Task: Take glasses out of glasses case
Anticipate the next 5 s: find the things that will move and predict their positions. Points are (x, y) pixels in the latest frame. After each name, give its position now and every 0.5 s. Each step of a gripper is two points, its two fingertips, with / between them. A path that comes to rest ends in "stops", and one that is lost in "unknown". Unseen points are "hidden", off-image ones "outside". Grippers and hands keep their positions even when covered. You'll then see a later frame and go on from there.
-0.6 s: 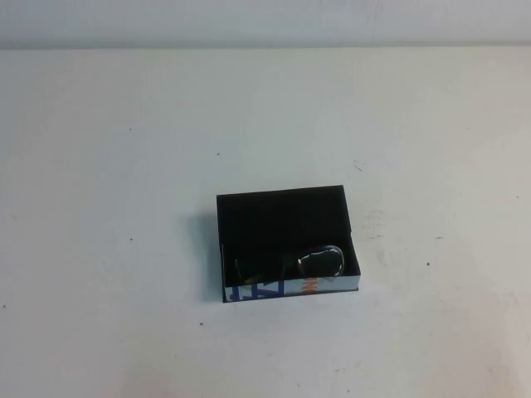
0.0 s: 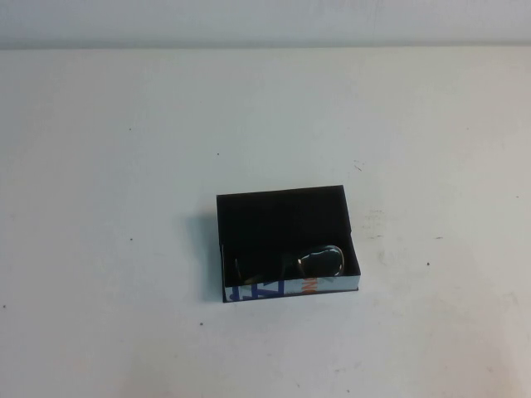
black-framed glasses: (290, 266) (290, 266) (290, 266) (290, 266) (290, 266) (290, 268) (292, 274) (292, 275) (292, 275) (301, 246) (324, 172)
black robot gripper: outside outside outside outside outside (376, 238)/(431, 269) (310, 275)/(347, 281) (296, 280)/(324, 283) (295, 277)/(315, 285) (301, 247)/(318, 257) (317, 176)/(330, 186)

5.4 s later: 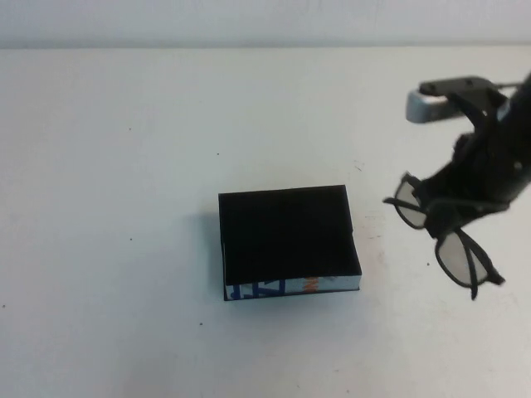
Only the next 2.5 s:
black-framed glasses: (444, 235) (469, 267) (455, 284) (454, 279) (454, 275) (454, 272)
black robot gripper: (430, 222)/(439, 235) (459, 254)/(465, 265) (446, 263)/(454, 273) outside outside outside

